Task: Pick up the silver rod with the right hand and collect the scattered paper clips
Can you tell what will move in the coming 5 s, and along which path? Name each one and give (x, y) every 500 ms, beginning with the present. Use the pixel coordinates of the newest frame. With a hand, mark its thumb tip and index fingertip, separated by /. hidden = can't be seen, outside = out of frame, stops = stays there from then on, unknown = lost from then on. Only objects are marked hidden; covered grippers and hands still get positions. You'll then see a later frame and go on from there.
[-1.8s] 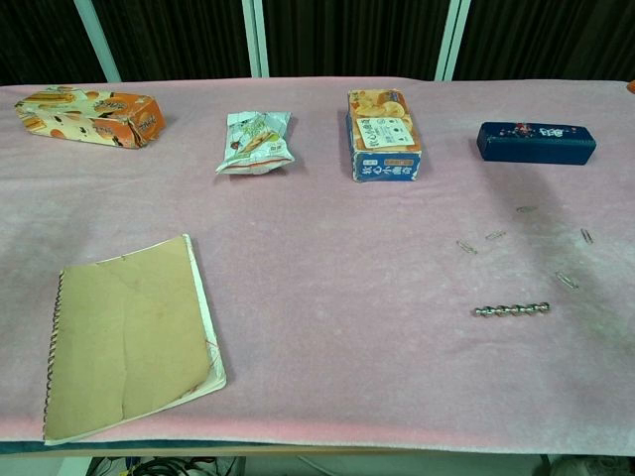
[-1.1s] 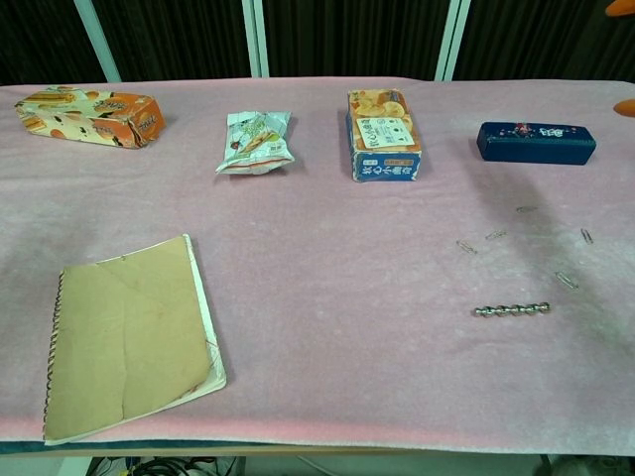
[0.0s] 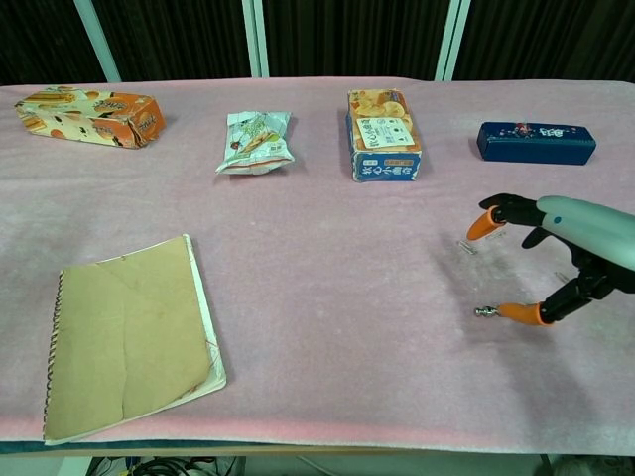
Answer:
right robot hand: (498, 309)/(468, 238) (500, 320)/(484, 282) (489, 320)/(482, 296) (485, 319)/(482, 300) (482, 317)/(482, 304) (480, 316)/(482, 304) (480, 317)/(482, 306) stops

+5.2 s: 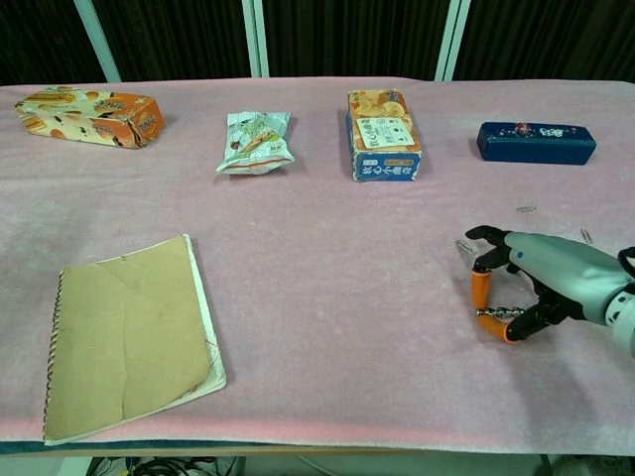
silver beaded magnetic rod: (513, 313) (508, 277) (484, 228) (462, 195) (445, 200) (436, 223) (440, 225) (449, 223) (479, 205) (484, 213) (494, 202)
metal paper clip: (466, 247) (466, 247) (466, 247) (466, 247) (466, 247) (466, 247) (471, 244) (480, 241) (509, 224) (512, 232) (521, 221)
right robot hand: (479, 316)/(480, 309) (478, 278)/(479, 270) (456, 218)/(458, 212) (438, 177)/(441, 171) (423, 182)/(427, 176) (415, 206)/(418, 199) (420, 209)/(422, 203) (429, 207)/(432, 201) (459, 189)/(462, 183) (465, 198)/(467, 192) (474, 185)/(477, 179)

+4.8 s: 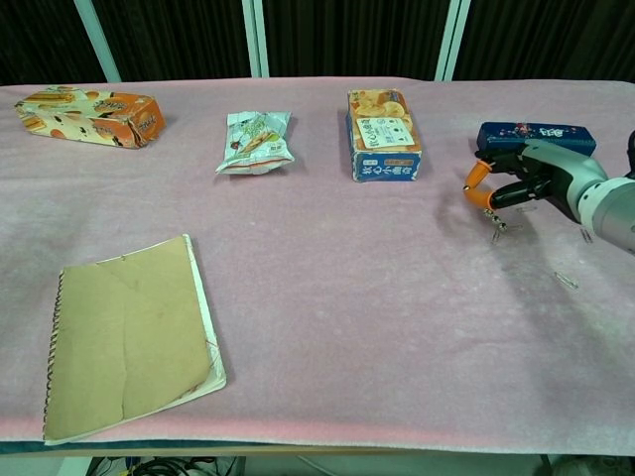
silver beaded magnetic rod: (485, 208) (504, 195) (522, 183) (521, 183) (521, 184) (532, 187) (556, 194) (571, 201) (578, 205) (576, 211) (569, 212)
metal paper clip: (513, 227) (531, 214) (548, 202) (548, 202) (547, 202) (562, 206) (588, 214) (603, 222) (608, 226) (606, 231) (598, 233)
metal paper clip: (497, 234) (515, 221) (531, 210) (532, 210) (532, 210) (544, 214) (569, 222) (583, 230) (588, 234) (587, 237) (580, 238)
metal paper clip: (527, 209) (527, 209) (527, 209) (528, 209) (529, 208) (540, 212) (563, 219) (577, 227) (582, 231) (582, 234) (578, 234)
right robot hand: (465, 191)/(468, 185) (484, 179)/(488, 173) (502, 167)/(506, 161) (503, 168)/(506, 162) (503, 169)/(506, 162) (514, 171)/(517, 164) (538, 177)/(541, 170) (554, 183)/(557, 177) (560, 186)/(564, 180) (558, 193)/(561, 187) (551, 193)/(554, 187)

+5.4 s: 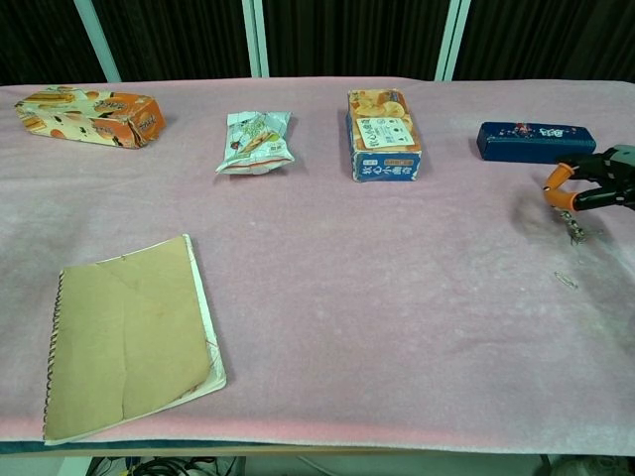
silver beaded magnetic rod: (563, 211) (568, 196) (537, 203) (537, 238) (546, 247) (548, 252) (548, 251) (546, 243) (531, 234) (501, 222) (477, 226)
metal paper clip: (592, 234) (598, 218) (569, 226) (570, 260) (580, 268) (582, 273) (582, 272) (579, 265) (564, 256) (534, 242) (510, 242)
metal paper clip: (573, 239) (577, 225) (549, 233) (550, 269) (559, 277) (562, 282) (561, 280) (557, 274) (542, 265) (514, 251) (492, 252)
metal paper clip: (573, 233) (577, 220) (548, 228) (549, 263) (558, 271) (560, 276) (560, 275) (556, 268) (542, 260) (514, 246) (492, 247)
metal paper clip: (576, 237) (581, 224) (552, 232) (554, 267) (563, 275) (565, 280) (565, 279) (561, 272) (546, 264) (518, 250) (496, 250)
metal paper clip: (567, 280) (567, 280) (567, 280) (567, 280) (567, 280) (569, 281) (569, 279) (566, 273) (550, 262) (520, 248) (498, 248)
right robot hand: (545, 192)/(549, 186) (550, 178)/(554, 171) (518, 184)/(521, 178) (517, 219)/(520, 212) (526, 228)/(529, 221) (528, 234)/(531, 227) (529, 233)/(531, 226) (527, 225)/(530, 218) (512, 215)/(515, 208) (483, 204)/(485, 197) (457, 210)/(459, 203)

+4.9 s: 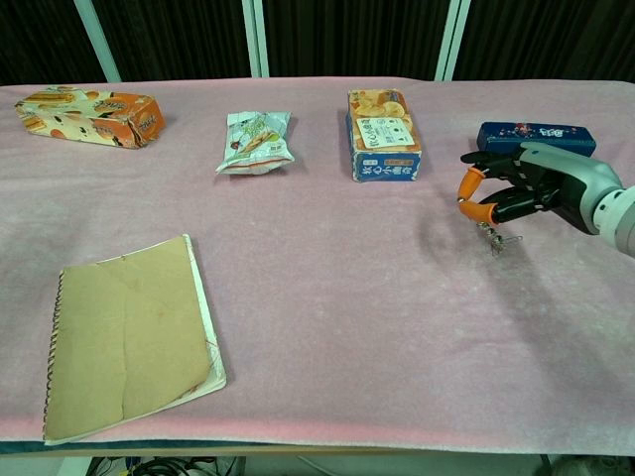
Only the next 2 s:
silver beaded magnetic rod: (479, 221) (468, 243) (460, 254) stops
metal paper clip: (512, 240) (502, 252) (495, 244) stops
metal paper clip: (493, 249) (487, 265) (493, 258) stops
metal paper clip: (493, 244) (487, 260) (495, 255) stops
metal paper clip: (497, 247) (490, 262) (497, 257) stops
metal paper clip: (499, 245) (493, 260) (499, 254) stops
right robot hand: (460, 204)/(462, 197) (444, 232)/(446, 225) (438, 257)/(417, 213) (463, 210)/(443, 136) outside

